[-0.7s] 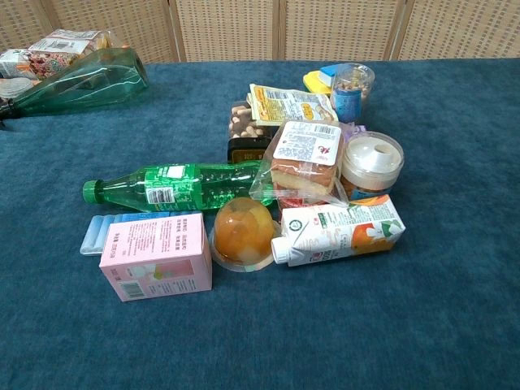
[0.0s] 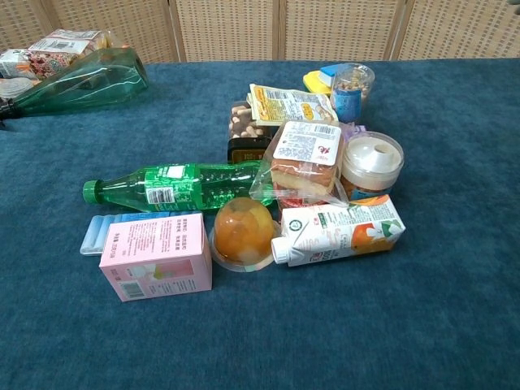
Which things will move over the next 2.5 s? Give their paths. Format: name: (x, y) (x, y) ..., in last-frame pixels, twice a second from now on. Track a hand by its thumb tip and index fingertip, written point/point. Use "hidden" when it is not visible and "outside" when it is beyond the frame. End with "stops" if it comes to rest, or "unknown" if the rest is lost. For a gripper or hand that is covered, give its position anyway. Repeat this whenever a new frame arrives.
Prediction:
jar with translucent lid and blue label: (370, 167) (370, 167) (370, 167) (370, 167) (369, 169) (384, 174)
five-fingered robot hand: outside (430, 110)/(388, 37) (359, 160)/(320, 89) (335, 175)/(307, 110) (328, 191)/(303, 120) (327, 183)/(304, 115)

